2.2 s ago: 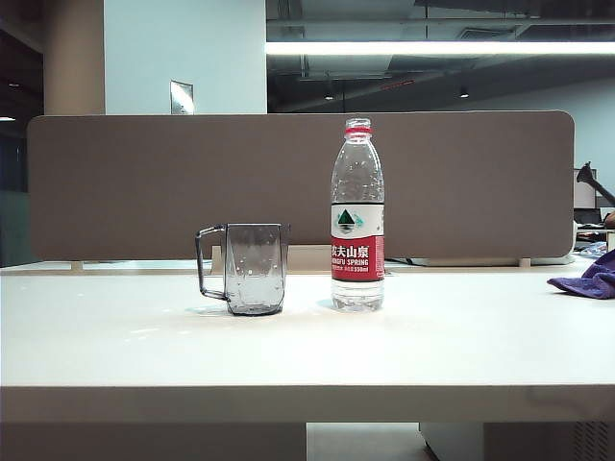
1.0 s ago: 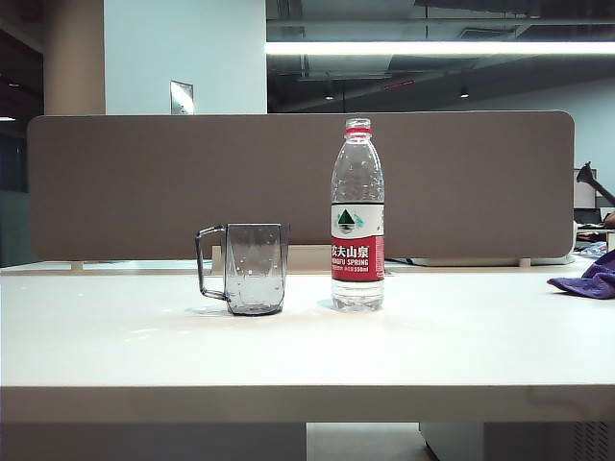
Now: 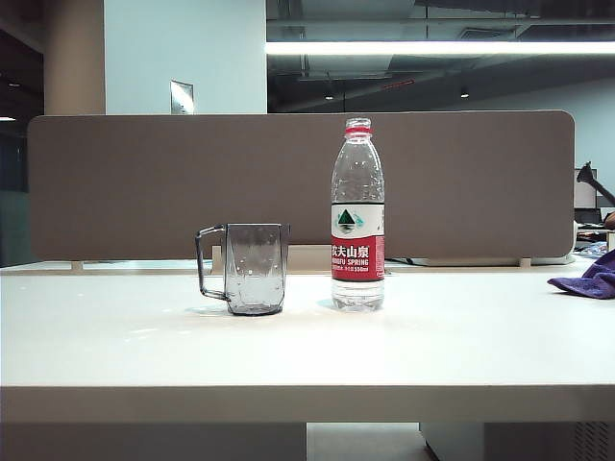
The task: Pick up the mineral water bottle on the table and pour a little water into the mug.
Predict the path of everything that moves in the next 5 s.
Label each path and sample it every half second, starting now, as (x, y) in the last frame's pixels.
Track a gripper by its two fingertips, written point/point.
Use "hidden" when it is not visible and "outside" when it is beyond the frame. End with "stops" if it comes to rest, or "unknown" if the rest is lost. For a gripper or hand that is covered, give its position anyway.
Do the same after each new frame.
robot's right gripper: outside outside outside outside (539, 100)/(563, 108) (435, 188)/(479, 196) (387, 193)/(436, 201) (345, 215)/(394, 221) (337, 221)/(385, 228) (323, 231)/(371, 239) (326, 239)/(367, 245)

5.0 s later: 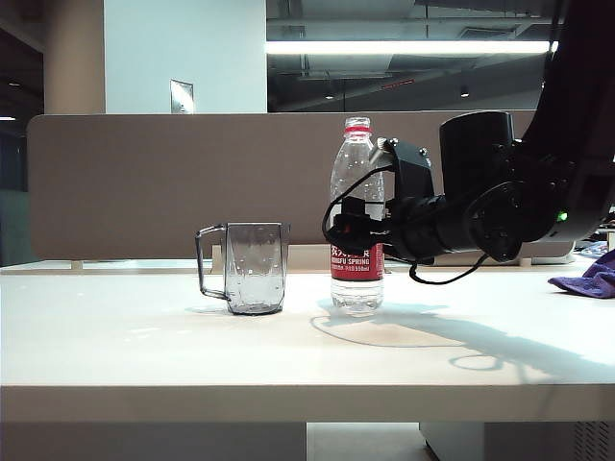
clear water bottle with red label: (357, 221) (361, 219) (364, 208) (360, 195) (357, 193) (361, 182) (353, 170) (349, 168) (347, 173) (343, 196) (340, 217)
robot's right gripper: (325, 238)/(367, 245) (337, 240)/(370, 245) (342, 237)/(372, 236) (342, 228)/(369, 219) (375, 226)/(386, 199) (372, 204)/(375, 173) (365, 185)/(362, 152) (361, 184)/(355, 152) (360, 184)/(356, 152) (323, 223)/(346, 207) (319, 234)/(349, 237)

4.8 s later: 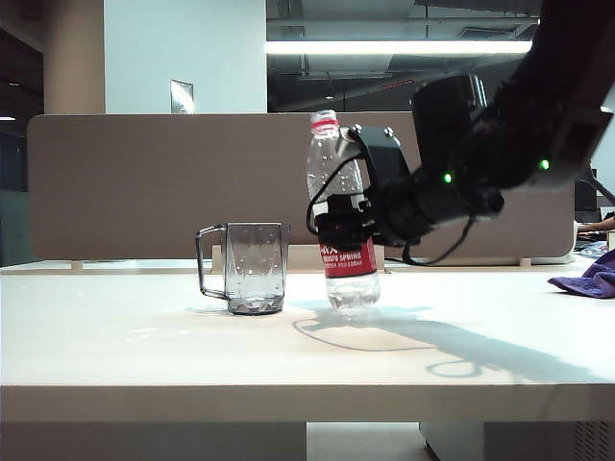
robot's left gripper: (14, 84)/(14, 84) (14, 84)/(14, 84) (14, 84)/(14, 84) (14, 84)/(14, 84) (14, 85)/(14, 85) outside outside outside outside stops
robot's right gripper: (319, 237)/(349, 235) (314, 241)/(344, 245) (300, 240)/(351, 247) (344, 228)/(398, 237) (446, 212)/(447, 212) (491, 244)/(493, 245) (517, 299)/(519, 299) (527, 317)/(529, 317) (558, 316)/(560, 316) (559, 315)/(561, 315) outside

